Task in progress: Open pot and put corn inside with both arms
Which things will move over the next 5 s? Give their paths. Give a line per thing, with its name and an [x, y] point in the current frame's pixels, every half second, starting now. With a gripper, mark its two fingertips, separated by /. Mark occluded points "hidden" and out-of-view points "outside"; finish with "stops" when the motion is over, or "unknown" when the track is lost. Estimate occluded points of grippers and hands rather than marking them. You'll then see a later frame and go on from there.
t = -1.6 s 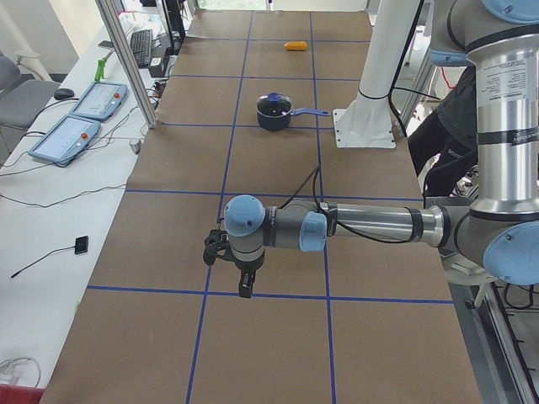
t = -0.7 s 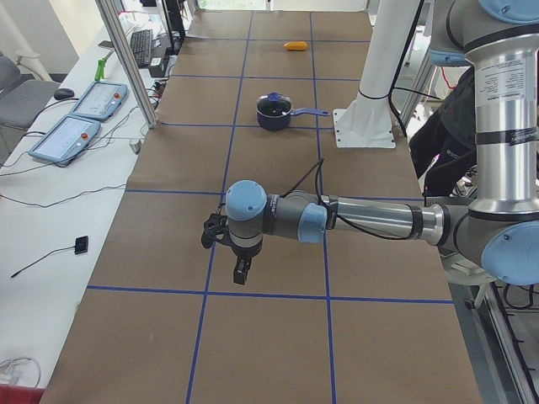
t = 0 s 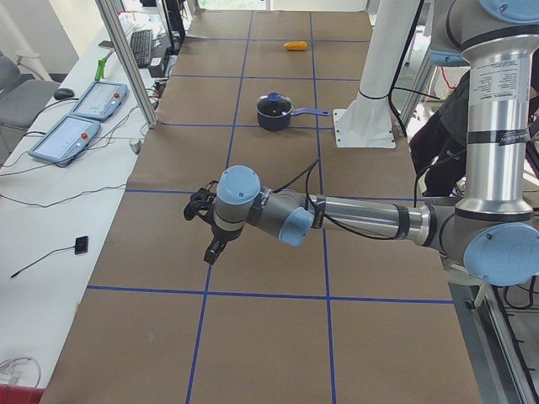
glass lid with blue knob: [274, 104] [274, 104] [274, 104] [274, 104] [274, 104] [274, 104] [274, 104] [274, 104] [274, 103] [275, 101] [274, 121]
robot's left gripper: [214, 258]/[230, 234] [209, 224]/[226, 202] [220, 178]/[230, 157] [237, 135]/[244, 118] [268, 107]/[272, 92] [274, 97]/[276, 84] [273, 103]/[274, 90] [274, 105]/[274, 93] [273, 106]/[273, 94] [273, 102]/[273, 93] [271, 110]/[274, 100]

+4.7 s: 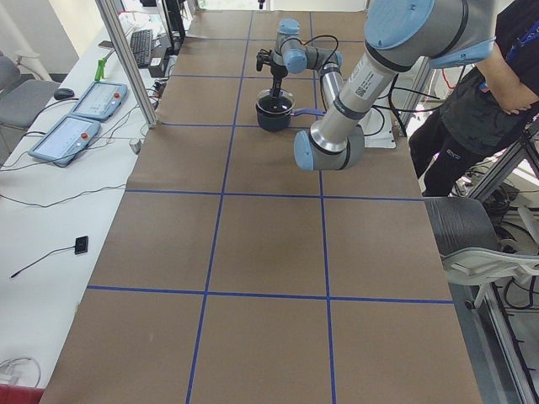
glass lid with blue knob: [275, 100] [272, 137] [269, 174] [268, 206] [270, 226] [270, 235] stops
robot's left gripper: [274, 101]/[275, 92] [267, 123]/[272, 113] [257, 166]/[266, 156] [261, 209]/[272, 198] [263, 229]/[275, 217] [262, 233]/[274, 222] [259, 236]/[275, 220] [243, 241]/[258, 221] [233, 265]/[243, 237] [242, 278]/[250, 249] [246, 280]/[254, 251]
robot's right gripper: [262, 9]/[261, 2] [262, 9]/[261, 2] [262, 9]/[261, 3] [262, 9]/[261, 2] [262, 9]/[261, 2] [262, 9]/[261, 2] [262, 9]/[261, 2] [262, 9]/[261, 2] [261, 12]/[260, 6] [272, 25]/[273, 18] [286, 33]/[286, 25]

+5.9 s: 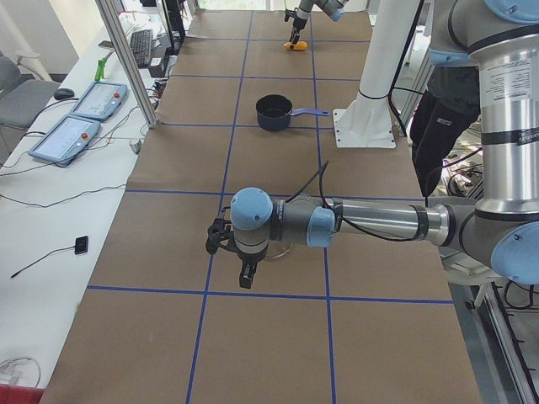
yellow corn cob: [296, 45] [295, 45] [290, 49] [279, 57] [271, 69] [272, 86] [273, 100] [274, 113] stops
robot's left gripper: [248, 281]/[256, 252] [248, 280]/[256, 251] [251, 282]/[259, 253] [253, 282]/[261, 253] [253, 282]/[261, 253] [253, 282]/[261, 253] [253, 283]/[261, 253] [259, 286]/[266, 257] [262, 288]/[268, 258] [261, 291]/[268, 261] [260, 294]/[267, 264]
robot's right gripper: [292, 48]/[292, 41] [292, 49]/[291, 46] [286, 53]/[285, 50] [272, 56]/[272, 54] [265, 76]/[266, 73] [268, 101]/[270, 97] [269, 105]/[272, 98] [250, 86]/[254, 77] [237, 52]/[238, 41] [249, 26]/[247, 16] [266, 12]/[264, 4]

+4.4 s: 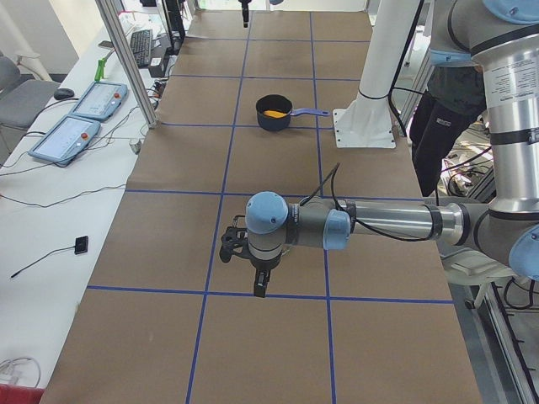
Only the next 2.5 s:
robot's right gripper: [247, 28]/[245, 18] [265, 13]/[263, 4] [271, 12]/[269, 4] stops

